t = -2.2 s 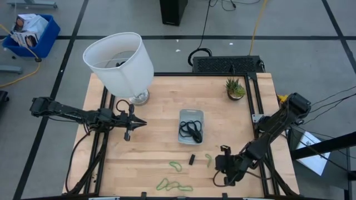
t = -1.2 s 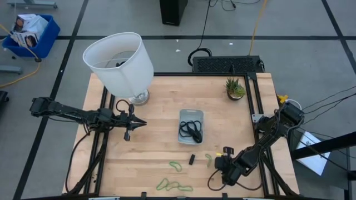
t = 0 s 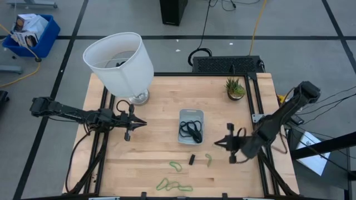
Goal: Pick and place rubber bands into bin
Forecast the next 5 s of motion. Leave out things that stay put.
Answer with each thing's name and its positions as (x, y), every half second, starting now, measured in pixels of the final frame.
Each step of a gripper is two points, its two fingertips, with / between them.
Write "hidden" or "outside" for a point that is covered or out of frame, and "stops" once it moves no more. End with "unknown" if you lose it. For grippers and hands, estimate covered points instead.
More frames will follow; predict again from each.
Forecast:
green rubber band: (216, 146) (220, 134) (221, 129) (211, 130) (201, 131) (193, 133) stops
robot's right gripper: (214, 143)/(214, 143) (219, 131)/(219, 131) (220, 125)/(220, 125) (218, 122)/(218, 122) (204, 123)/(204, 123) (190, 127)/(190, 127) (190, 129)/(190, 124) (194, 132)/(194, 126) (209, 130)/(209, 130) (218, 122)/(218, 122) (224, 125)/(224, 125)

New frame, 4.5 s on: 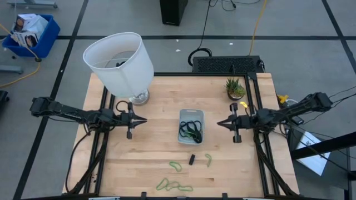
green rubber band: (176, 166) (176, 166) (176, 166) (176, 166) (176, 166) (176, 166) (176, 166) (176, 166) (170, 156) (159, 138) (152, 131)
robot's left gripper: (147, 120)/(147, 121) (147, 120)/(147, 122) (147, 121)/(147, 122) (147, 123)/(147, 124) (156, 144)/(156, 146) (169, 160)/(168, 162) (174, 159)/(171, 167) (173, 163)/(171, 167) (174, 157)/(174, 157) (158, 139)/(158, 140) (152, 131)/(152, 131)
robot's right gripper: (218, 122)/(218, 122) (224, 125)/(224, 125) (228, 127)/(228, 127) stops

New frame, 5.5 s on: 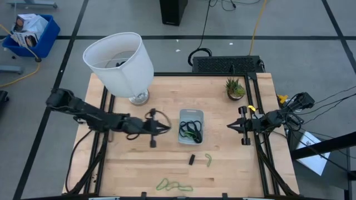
green rubber band: (172, 129) (188, 135) (188, 138) stops
robot's left gripper: (170, 127)/(170, 127) (189, 133)/(189, 133) (190, 131)/(189, 136) (180, 128)/(179, 131) (152, 119)/(152, 119) (144, 123)/(144, 124) (143, 126)/(143, 126) (143, 127)/(143, 128) (144, 126)/(144, 126) (143, 123)/(143, 124) (143, 122)/(143, 124)
robot's right gripper: (229, 125)/(229, 125) (229, 125)/(229, 125) (229, 125)/(229, 125) (228, 126)/(228, 126) (228, 126)/(228, 126) (227, 126)/(227, 126) (227, 126)/(227, 126) (223, 130)/(223, 130) (213, 134)/(213, 134) (206, 146)/(206, 146) (206, 161)/(206, 153)

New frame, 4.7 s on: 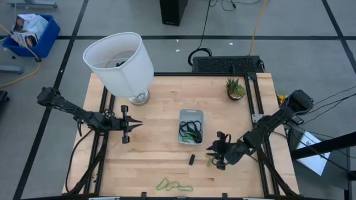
green rubber band: (209, 160) (209, 160) (209, 160) (209, 161) (203, 164) (208, 150) (210, 140) (208, 136) (205, 132) (199, 132) (193, 132)
robot's right gripper: (206, 154)/(206, 150) (206, 161)/(207, 154) (207, 161)/(208, 155) (209, 161)/(209, 161) (199, 161)/(199, 161) (197, 148)/(197, 148) (213, 126)/(213, 126) (217, 124)/(217, 124) (211, 126)/(211, 126) (192, 126)/(192, 126) (190, 129)/(191, 125)

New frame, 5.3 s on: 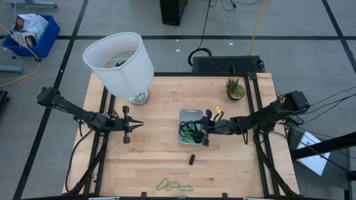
small black block: (192, 159) (192, 159) (192, 159) (192, 159) (192, 159) (192, 159) (192, 159) (192, 159) (192, 158) (191, 155) (191, 152)
robot's left gripper: (144, 123)/(144, 124) (144, 123)/(144, 125) (144, 123)/(144, 125) (144, 124)/(144, 125) (146, 128)/(146, 128) (164, 145)/(164, 146) (186, 160)/(185, 164) (192, 159)/(188, 169) (193, 159)/(191, 166) (191, 164)/(191, 164) (191, 161)/(191, 161)
robot's right gripper: (190, 129)/(191, 122) (202, 126)/(202, 126) (217, 117)/(217, 117) (223, 116)/(223, 116) (223, 121)/(223, 121) stops

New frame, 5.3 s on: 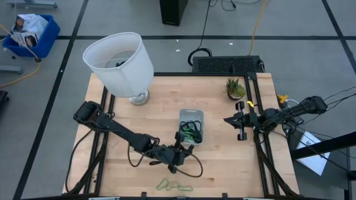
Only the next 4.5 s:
small black block: (190, 150) (191, 138) (191, 129) (187, 127) stops
robot's left gripper: (192, 150)/(192, 150) (194, 132)/(194, 132) (193, 129)/(192, 134) (185, 127)/(184, 130) (160, 124)/(160, 124) (146, 122)/(146, 122) (146, 124)/(146, 124) stops

